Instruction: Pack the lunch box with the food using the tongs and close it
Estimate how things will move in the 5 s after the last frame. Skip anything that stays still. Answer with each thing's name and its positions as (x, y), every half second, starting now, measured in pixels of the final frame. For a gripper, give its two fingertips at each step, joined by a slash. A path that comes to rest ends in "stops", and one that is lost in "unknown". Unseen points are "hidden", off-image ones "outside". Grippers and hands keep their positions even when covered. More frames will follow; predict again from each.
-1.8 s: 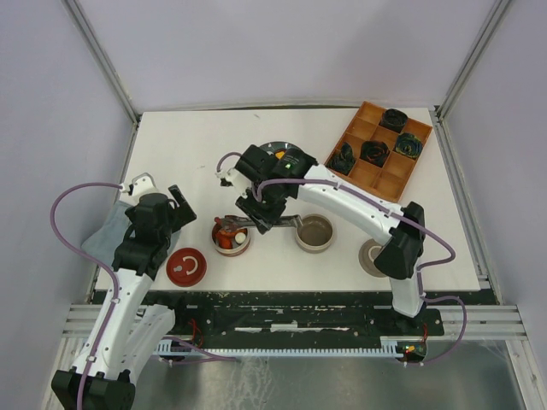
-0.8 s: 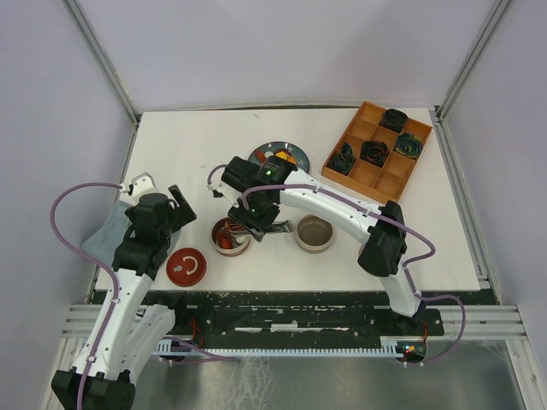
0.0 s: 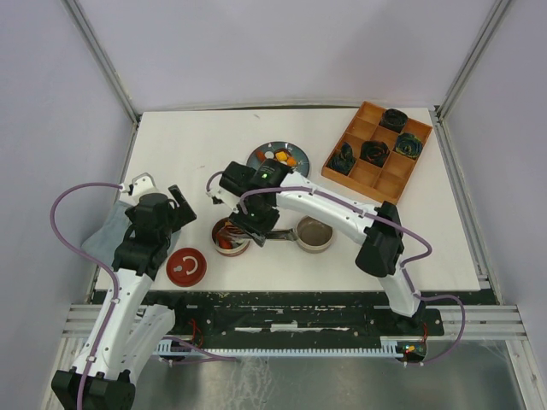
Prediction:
metal tongs: (260, 233) (261, 232) (261, 232) (260, 220) (284, 195) (306, 181) (304, 178) (301, 178) (300, 179) (302, 181) (299, 177)
robot's right gripper: (259, 246)/(265, 236) (260, 241)/(265, 233) (263, 243)/(268, 234) (257, 235)/(263, 224) (286, 194)/(297, 186) (303, 188)/(316, 182) (301, 189)/(314, 183) (294, 188)/(307, 182) (296, 187)/(306, 183) (301, 192)/(310, 188) (292, 188)/(306, 182)

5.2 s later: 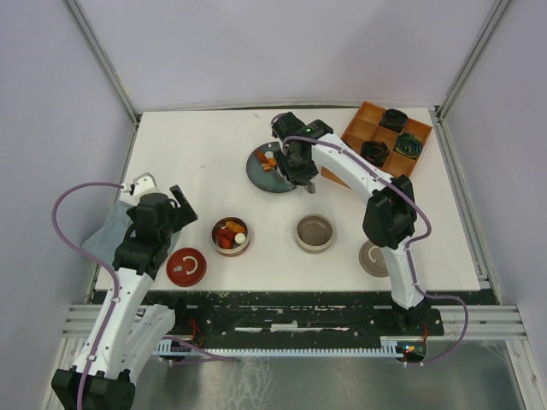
metal tongs: (297, 175) (299, 184) (296, 185) (271, 204) (253, 228) (253, 233) (251, 231) (250, 227) (250, 234) (257, 241) (265, 242)
reddish-brown sausage piece: (280, 173) (280, 173) (276, 176) (246, 197) (224, 225) (222, 234) (221, 231) (223, 225) (222, 228) (225, 231) (227, 232)
robot's right gripper: (290, 188)/(304, 182) (297, 195)/(307, 191) (295, 193)/(305, 189) (266, 216)/(274, 209) (252, 236)/(257, 227) (252, 244)/(258, 233) (251, 241)/(256, 232) (250, 237)/(257, 226) (249, 243)/(254, 237) (256, 251)/(261, 245) (266, 253)/(271, 247)

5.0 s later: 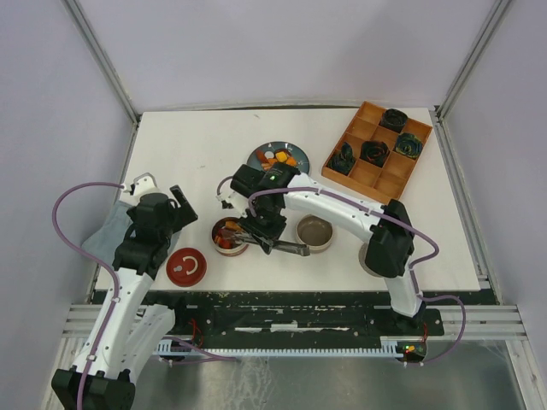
metal tongs: (266, 242) (258, 239) (259, 241) (260, 244) (272, 206) (305, 185) (306, 169) (301, 164) (297, 163) (296, 162) (299, 156)
robot's right gripper: (266, 253)/(271, 246) (258, 251)/(264, 242) (259, 251)/(266, 243) (258, 254)/(264, 246) (265, 219)/(275, 210) (310, 190)/(323, 184) (300, 181)/(314, 175) (296, 171)/(309, 166) (293, 173)/(304, 168) (293, 173)/(301, 169) (296, 162)/(304, 159)

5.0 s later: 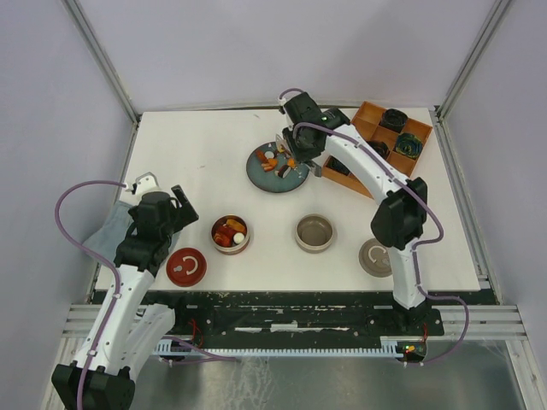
metal tongs: (298, 155) (313, 166) (343, 203) (339, 228) (331, 235) (327, 237) (325, 235) (325, 217) (325, 200) (325, 182) (309, 172)
yellow corn piece: (283, 147) (296, 148) (318, 188) (314, 222) (305, 233) (300, 234) (296, 231) stops
robot's right gripper: (296, 163)/(304, 160) (309, 174)/(318, 171) (336, 211)/(345, 209) (333, 243)/(341, 241) (323, 244)/(332, 243) (318, 246)/(329, 245) (316, 243)/(328, 243) (322, 230)/(335, 229) (323, 207)/(337, 206) (316, 187)/(330, 184) (301, 175)/(313, 171)

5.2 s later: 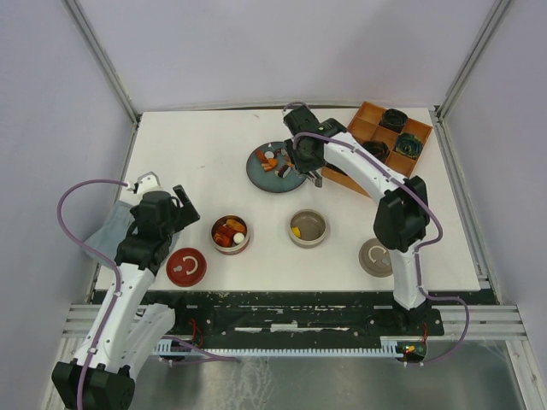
metal tongs: (302, 167) (296, 163) (295, 163) (295, 164) (297, 162) (303, 166) (316, 183) (326, 211) (333, 233) (329, 231) (324, 230)
curved dark brown food piece: (283, 151) (283, 151) (283, 151) (281, 148) (279, 142) (280, 145) (286, 163) (297, 197) (305, 223) stops
robot's right gripper: (298, 174)/(311, 169) (296, 172)/(306, 167) (297, 171)/(305, 167) (297, 171)/(303, 168) (297, 169)/(303, 167) (301, 169)/(308, 168) (314, 195)/(322, 193) (333, 234)/(341, 230) (332, 242)/(340, 237) (327, 240)/(335, 235) (322, 242)/(333, 236)

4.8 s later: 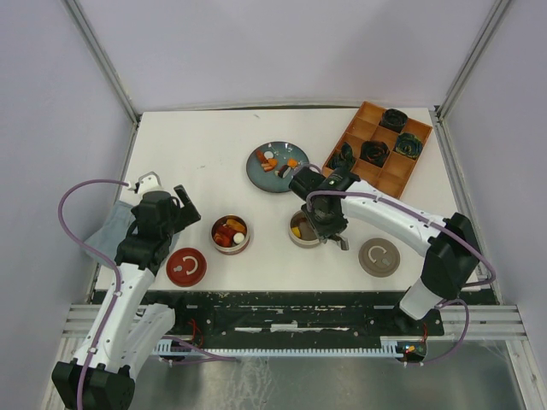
metal tongs: (325, 230) (322, 230) (325, 218) (314, 207) (301, 191) (292, 182) (292, 181) (295, 188) (297, 185) (296, 182) (307, 189)
robot's right gripper: (323, 241)/(333, 236) (319, 238)/(331, 233) (319, 225)/(333, 220) (307, 214)/(322, 209) (293, 198)/(308, 195) (285, 189)/(300, 188) (284, 189)/(298, 188) (289, 195)/(301, 194) (292, 193)/(304, 190) (290, 195)/(303, 191) (297, 189)/(306, 187)

